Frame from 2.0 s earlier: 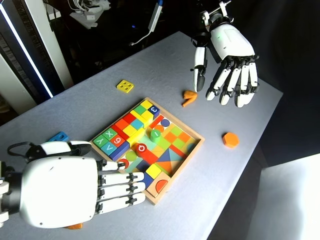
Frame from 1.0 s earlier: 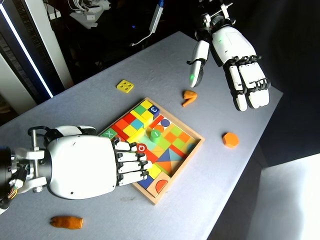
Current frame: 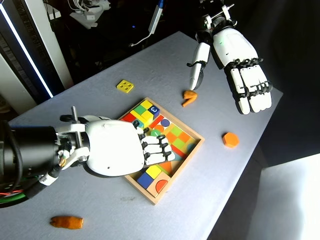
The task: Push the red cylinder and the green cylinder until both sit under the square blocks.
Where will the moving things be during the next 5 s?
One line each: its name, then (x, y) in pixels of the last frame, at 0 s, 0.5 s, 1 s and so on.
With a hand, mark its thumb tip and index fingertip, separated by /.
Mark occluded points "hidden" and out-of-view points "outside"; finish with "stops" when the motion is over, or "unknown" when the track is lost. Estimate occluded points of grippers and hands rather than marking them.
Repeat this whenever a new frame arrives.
left robot hand: (115, 127)/(149, 130) (121, 130)/(150, 134) (120, 134)/(149, 138) (122, 135)/(149, 139) (122, 136)/(150, 142) (121, 138)/(149, 144) (119, 139)/(148, 145) (117, 142)/(145, 148) (112, 146)/(141, 153) (107, 147)/(137, 155) (103, 147)/(132, 155)

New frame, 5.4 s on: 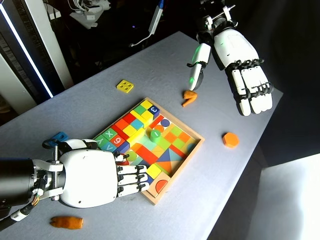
left robot hand: (99, 147)/(129, 156) (99, 147)/(128, 156) (99, 145)/(131, 156) (103, 138)/(135, 147) (108, 127)/(141, 131) (118, 120)/(147, 122) (125, 118)/(153, 119) (130, 118)/(157, 119) (133, 119)/(159, 120) stops
right robot hand: (191, 90)/(246, 115) (191, 90)/(246, 115) (191, 90)/(246, 116) (193, 91)/(246, 116) (194, 92)/(246, 117) (193, 96)/(246, 122) (197, 100)/(246, 126) (194, 101)/(246, 127) (195, 103)/(245, 130) (195, 105)/(245, 131) (194, 106)/(245, 132)

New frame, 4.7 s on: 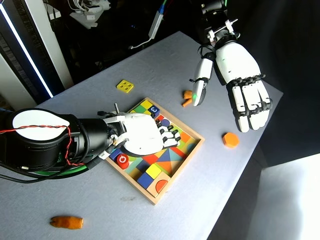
left robot hand: (134, 121)/(159, 121) (134, 121)/(161, 121) (135, 120)/(162, 121) (136, 120)/(162, 121) (137, 122)/(163, 122) (137, 124)/(163, 124) (135, 125)/(161, 125) (132, 125)/(158, 126) (128, 127)/(155, 129) (125, 130)/(152, 133) (121, 133)/(148, 137)

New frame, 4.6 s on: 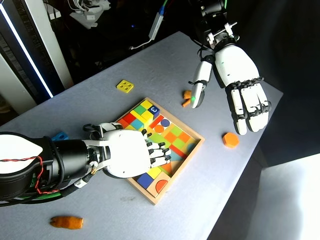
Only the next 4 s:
green cylinder: hidden (140, 148) (137, 150) (134, 153) (131, 154) (131, 154) (131, 154) (131, 154) hidden
left robot hand: (125, 130)/(151, 134) (120, 133)/(147, 138) (116, 136)/(144, 141) (113, 138)/(141, 144) (110, 140)/(139, 146) (109, 140)/(138, 146) (108, 141)/(136, 148) (110, 136)/(146, 148) (116, 125)/(163, 144)
right robot hand: (194, 107)/(242, 134) (194, 107)/(241, 134) (193, 107)/(241, 134) (193, 107)/(240, 134) (193, 106)/(240, 133) (194, 106)/(240, 133) (193, 106)/(240, 133) (194, 103)/(242, 129) (194, 97)/(245, 122)

